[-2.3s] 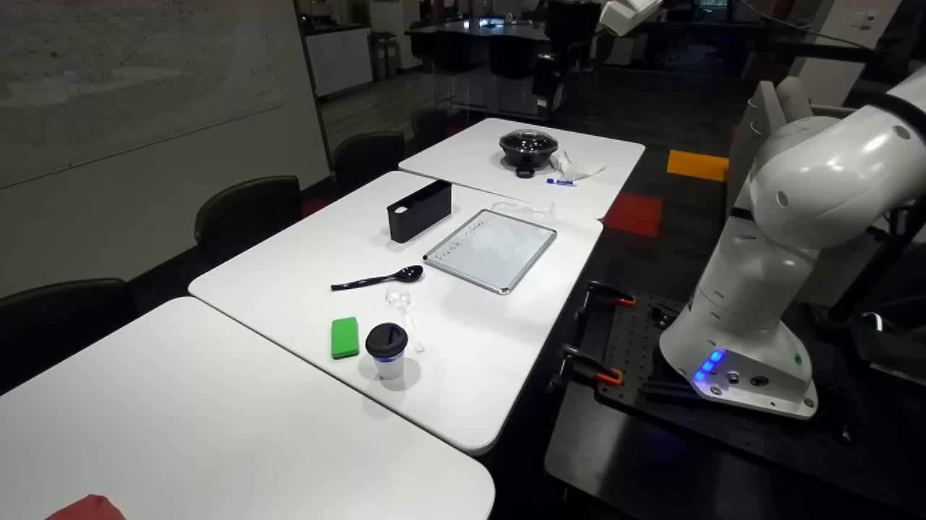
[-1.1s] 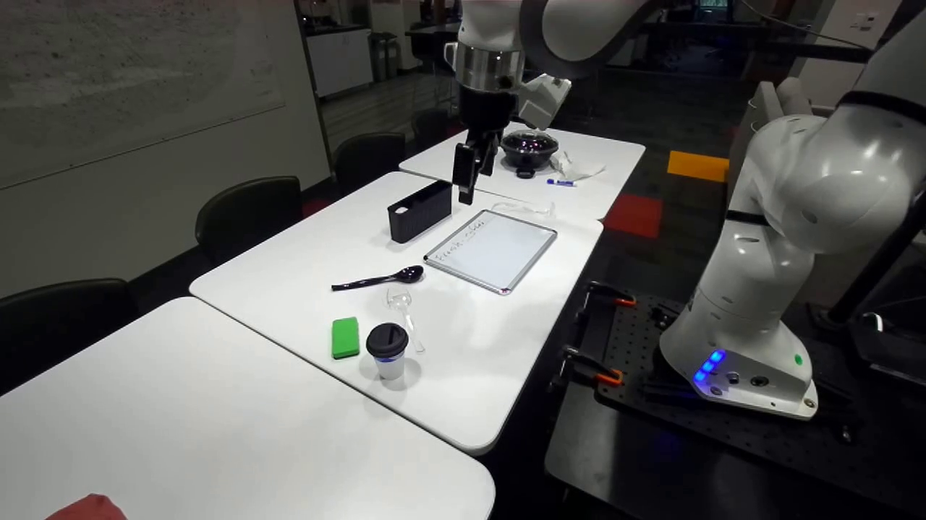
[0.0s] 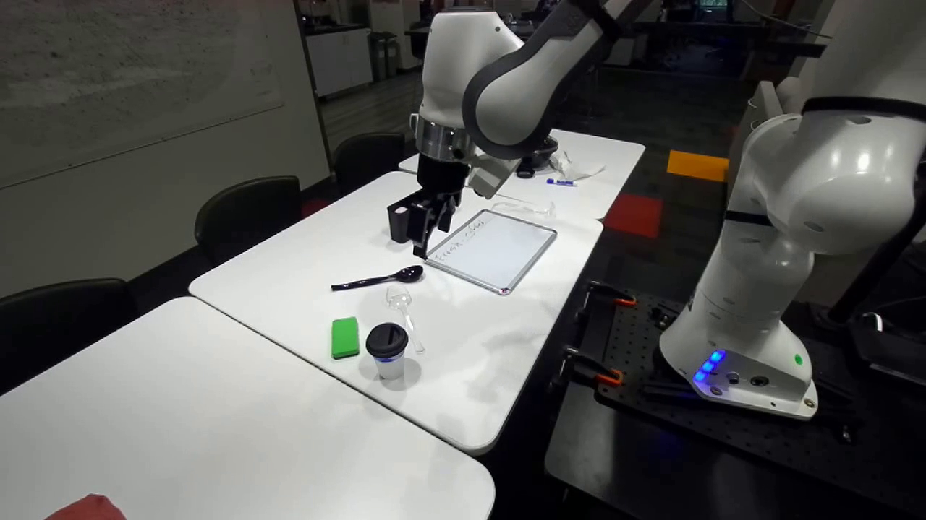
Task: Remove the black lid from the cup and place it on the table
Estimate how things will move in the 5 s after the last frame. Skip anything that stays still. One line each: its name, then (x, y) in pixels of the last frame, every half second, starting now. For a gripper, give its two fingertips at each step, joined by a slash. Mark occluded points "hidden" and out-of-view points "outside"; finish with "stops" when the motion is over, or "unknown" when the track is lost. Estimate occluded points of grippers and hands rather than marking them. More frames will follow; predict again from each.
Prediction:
black cup lid: (386, 341) (386, 341) (386, 341) (386, 341) (386, 341) (386, 341) (386, 341) (385, 340) (380, 337) (376, 333) (381, 317)
gripper: (441, 230)/(420, 254) (424, 276)/(400, 302) (407, 300)/(380, 328) (398, 308)/(371, 337) (400, 312)/(373, 341) (400, 315)/(375, 345) (399, 321)/(374, 350) (394, 327)/(373, 353) (390, 328)/(369, 355) (382, 325)/(364, 346) (383, 307)/(364, 328)

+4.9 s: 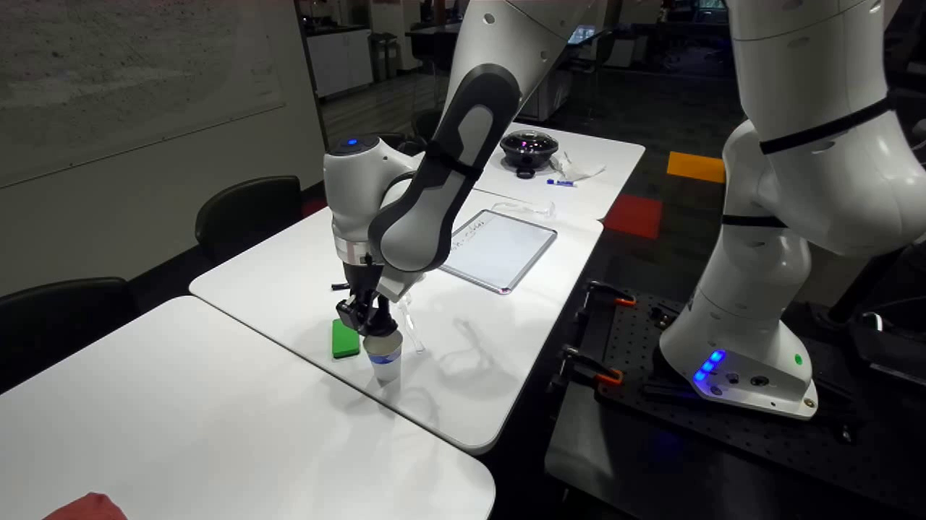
black cup lid: (378, 322) (403, 286) (450, 269) (469, 276) (488, 284) (488, 289) (482, 299) (478, 305) stops
gripper: (382, 312)/(364, 333) (407, 277)/(388, 294) (458, 261)/(437, 273) (493, 260)/(470, 269) (501, 276)/(479, 284) (500, 283)/(477, 291) (493, 292)/(472, 300) (487, 300)/(466, 310) (469, 292)/(440, 307) (465, 253)/(435, 268) (464, 230)/(432, 242)

